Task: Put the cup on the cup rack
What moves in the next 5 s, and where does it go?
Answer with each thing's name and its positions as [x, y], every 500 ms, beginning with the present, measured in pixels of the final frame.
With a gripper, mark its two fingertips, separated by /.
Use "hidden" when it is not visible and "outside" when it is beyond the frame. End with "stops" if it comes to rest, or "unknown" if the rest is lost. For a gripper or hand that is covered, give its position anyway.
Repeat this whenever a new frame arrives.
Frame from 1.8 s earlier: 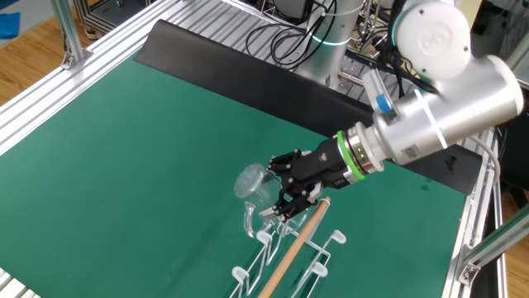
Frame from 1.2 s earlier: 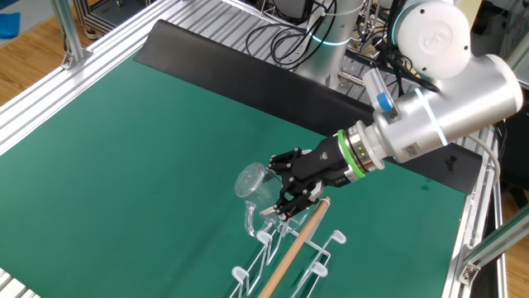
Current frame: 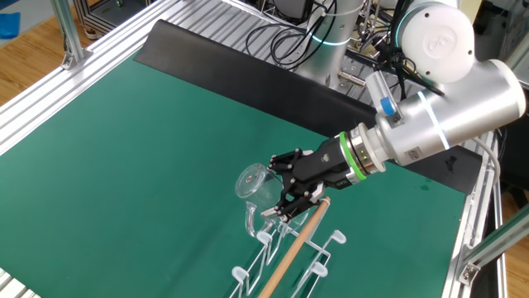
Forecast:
gripper: [263, 215]/[259, 181] [265, 212]/[259, 174] [268, 211]/[261, 168] [267, 200]/[259, 160] [265, 194]/[257, 160] [267, 192]/[259, 158] [269, 190]/[261, 157] [269, 189]/[261, 156] [269, 187]/[261, 155] [270, 187]/[260, 156] [276, 188]/[265, 157]

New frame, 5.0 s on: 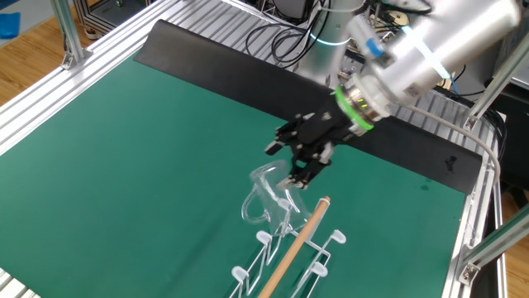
clear glass mug: [275, 199] [272, 204] [271, 205] [270, 207] [271, 206] [271, 206] [273, 205] [276, 204] [277, 205] [279, 206] [281, 211]
gripper: [282, 185]/[272, 154] [291, 178]/[280, 147] [279, 168]/[270, 145] [259, 168]/[251, 150] [248, 163]/[243, 154] [246, 173]/[245, 171] [254, 170]/[254, 170] [264, 169]/[264, 169] [271, 168]/[271, 168] [274, 169]/[274, 169] [283, 176]/[283, 176]

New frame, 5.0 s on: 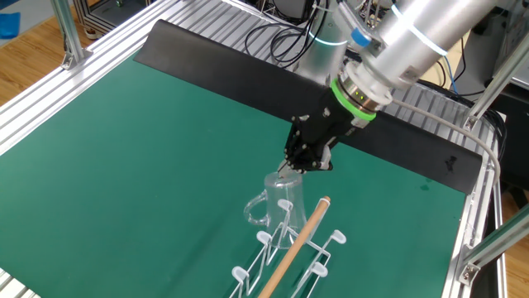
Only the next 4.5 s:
clear glass mug: [281, 211] [279, 223] stops
gripper: [284, 174]/[284, 174] [277, 170]/[277, 170] [270, 172]/[270, 172] [268, 172]/[268, 172] [262, 182]/[262, 182] [247, 184]/[247, 184] [254, 191]/[254, 191] [256, 190]/[256, 190] [255, 186]/[255, 186] [249, 182]/[249, 182]

